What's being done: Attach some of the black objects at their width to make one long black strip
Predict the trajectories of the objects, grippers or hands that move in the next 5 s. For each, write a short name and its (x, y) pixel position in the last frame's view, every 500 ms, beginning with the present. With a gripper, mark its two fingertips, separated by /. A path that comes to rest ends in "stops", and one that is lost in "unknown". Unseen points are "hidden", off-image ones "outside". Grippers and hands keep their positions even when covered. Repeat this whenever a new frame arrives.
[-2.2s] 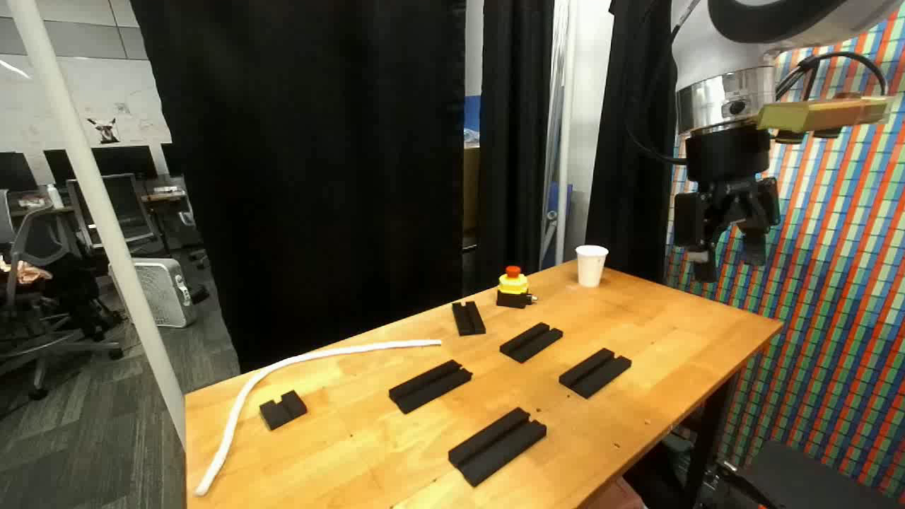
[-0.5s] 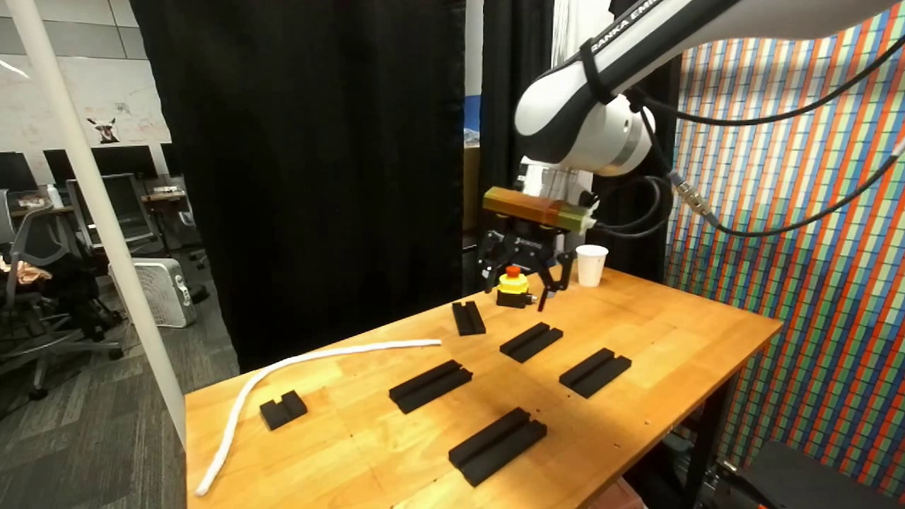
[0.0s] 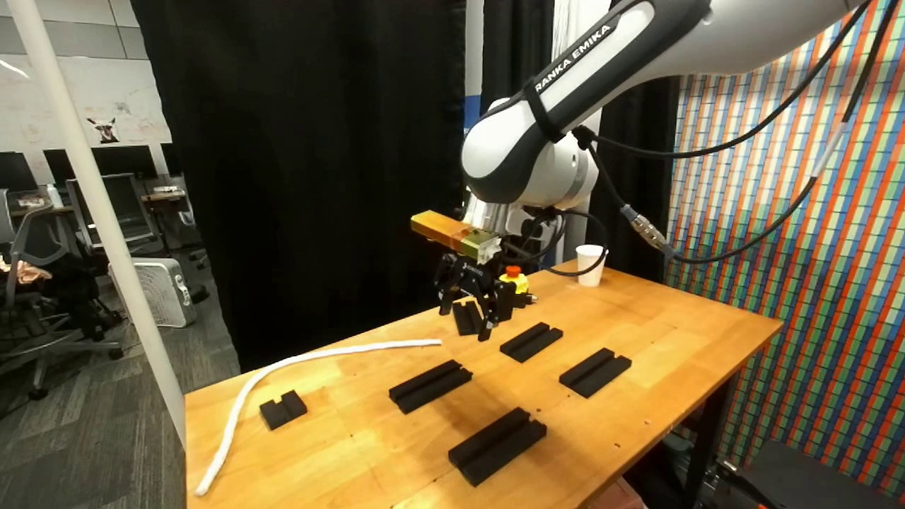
gripper: (483, 339)/(446, 316) (509, 345)/(477, 321) (595, 348)/(554, 327) (618, 352)/(570, 335) (615, 355)/(572, 337) (610, 369)/(569, 352) (604, 380)/(566, 362) (594, 382)/(559, 363) stops

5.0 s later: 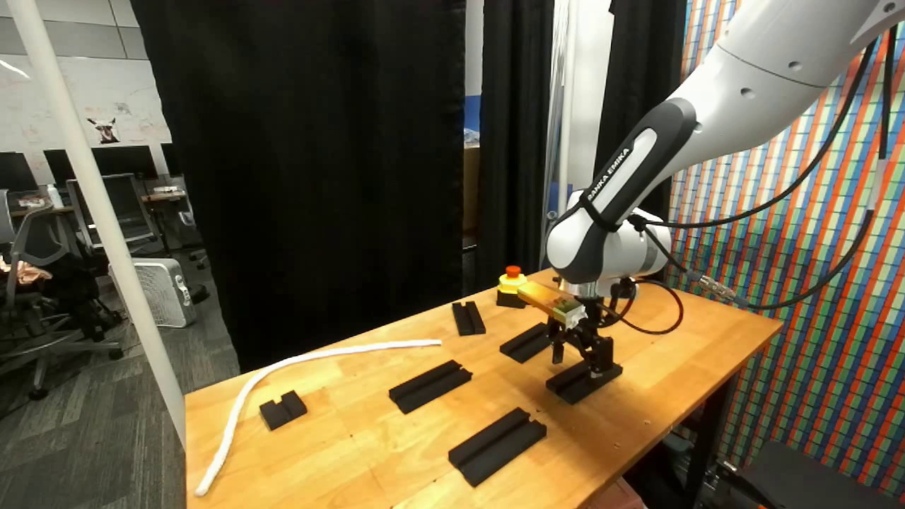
black grooved track piece: (584, 379) (584, 379) (583, 378) (574, 370) (550, 353) (486, 315) (416, 306) (361, 319) (342, 349) (331, 386) (315, 407)
gripper: (590, 387)/(559, 364) (591, 390)/(558, 367) (598, 393)/(562, 371) (585, 389)/(557, 372) (560, 369)/(532, 354) (498, 330)/(471, 315) (422, 315)/(402, 298) (350, 329)/(337, 310) (345, 360)/(331, 340) (328, 403)/(315, 378) (307, 427)/(296, 400)

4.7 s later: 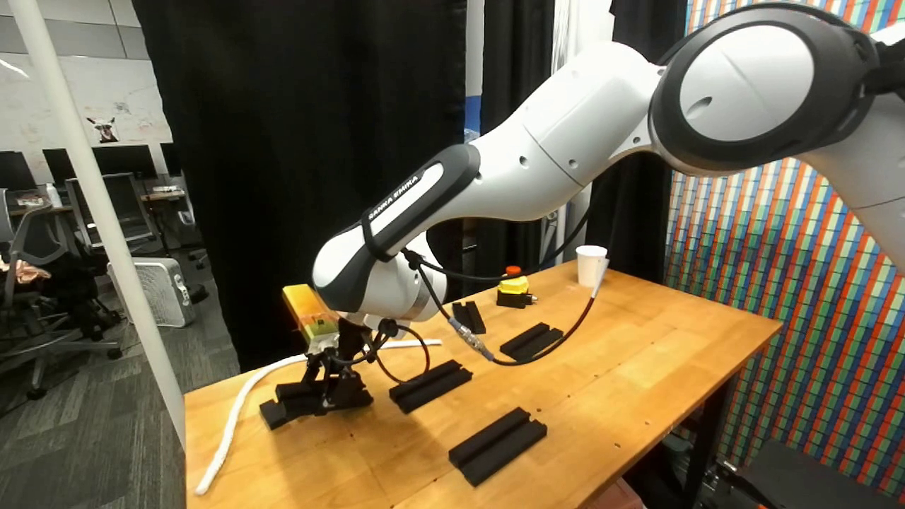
black grooved track piece: (324, 397) (313, 412) (340, 418) (363, 417) (377, 415) stops
black grooved track piece: (430, 386) (430, 386) (432, 385) (442, 381) (451, 377) stops
gripper: (320, 413)/(307, 387) (306, 430)/(295, 403) (331, 438)/(321, 411) (359, 438)/(347, 412) (382, 425)/(364, 397) (398, 399)/(373, 369) (426, 374)/(398, 350) (452, 361)/(426, 343) (448, 368)/(426, 351) (448, 384)/(428, 366) (446, 391)/(427, 373)

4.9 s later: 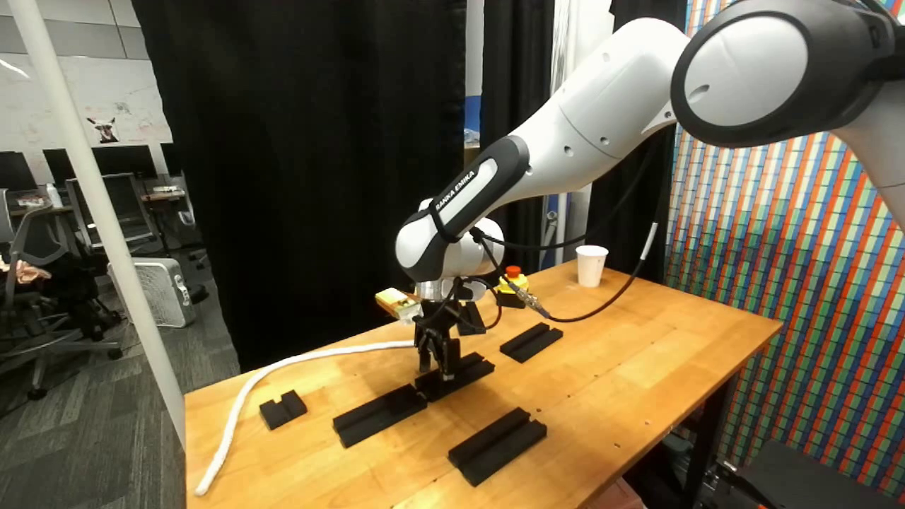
black grooved track piece: (454, 376) (454, 376) (454, 376) (454, 376) (452, 377) (448, 378) (445, 377) (444, 377) (441, 376) (437, 376) (435, 383)
gripper: (445, 390)/(426, 372) (451, 393)/(432, 375) (449, 392)/(432, 375) (446, 388)/(432, 374) (446, 389)/(432, 374) (441, 392)/(426, 378) (441, 393)/(424, 377) (441, 393)/(422, 376) (439, 393)/(420, 376) (437, 387)/(417, 370) (430, 401)/(410, 384)

